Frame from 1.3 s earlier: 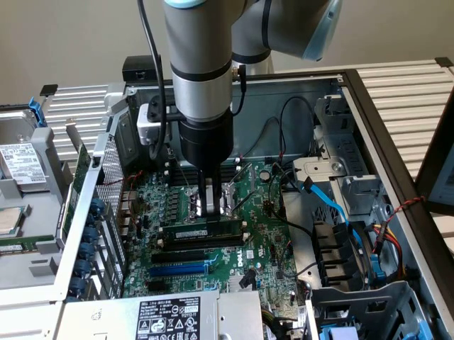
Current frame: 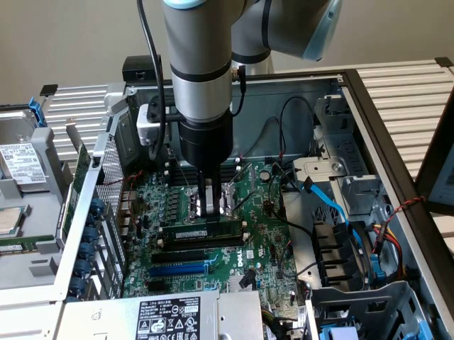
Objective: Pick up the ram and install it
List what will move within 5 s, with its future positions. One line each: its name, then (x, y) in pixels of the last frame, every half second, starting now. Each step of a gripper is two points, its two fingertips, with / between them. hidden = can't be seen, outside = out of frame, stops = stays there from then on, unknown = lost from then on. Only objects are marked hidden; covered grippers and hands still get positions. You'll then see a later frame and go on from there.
black robot gripper: (213, 235)/(213, 231) (213, 235)/(213, 231) (213, 235)/(213, 231) (213, 236)/(213, 232) (213, 237)/(213, 233) (213, 237)/(213, 232) (212, 236)/(212, 231) (211, 236)/(211, 229) (211, 235)/(211, 228) (210, 234)/(210, 226) (210, 230)/(210, 222)

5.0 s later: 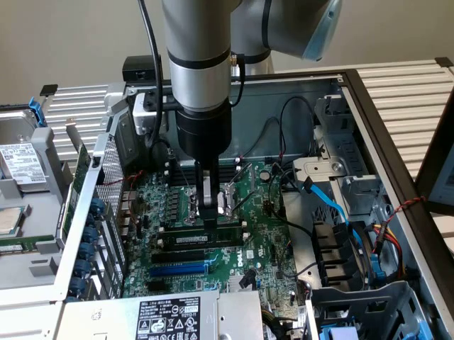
black robot gripper: (210, 230)/(210, 222) (209, 229)/(209, 221) (208, 227)/(208, 220) (206, 225)/(206, 220) (204, 225)/(204, 220) (202, 224)/(202, 220) (200, 224)/(200, 220) (201, 225)/(201, 221) (202, 227)/(202, 222) (204, 228)/(204, 224) (205, 230)/(205, 225)

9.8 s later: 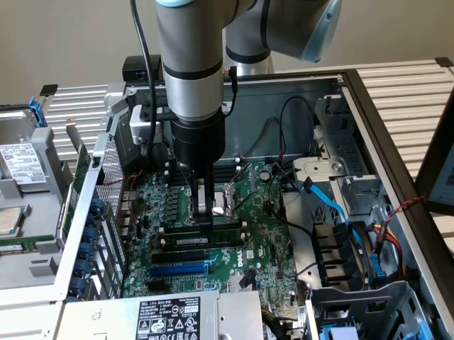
black robot gripper: (206, 234)/(206, 230) (205, 230)/(205, 226) (205, 226)/(205, 222) (205, 221)/(205, 217) (204, 219)/(204, 215) (204, 219)/(204, 215) (204, 219)/(204, 215) stops

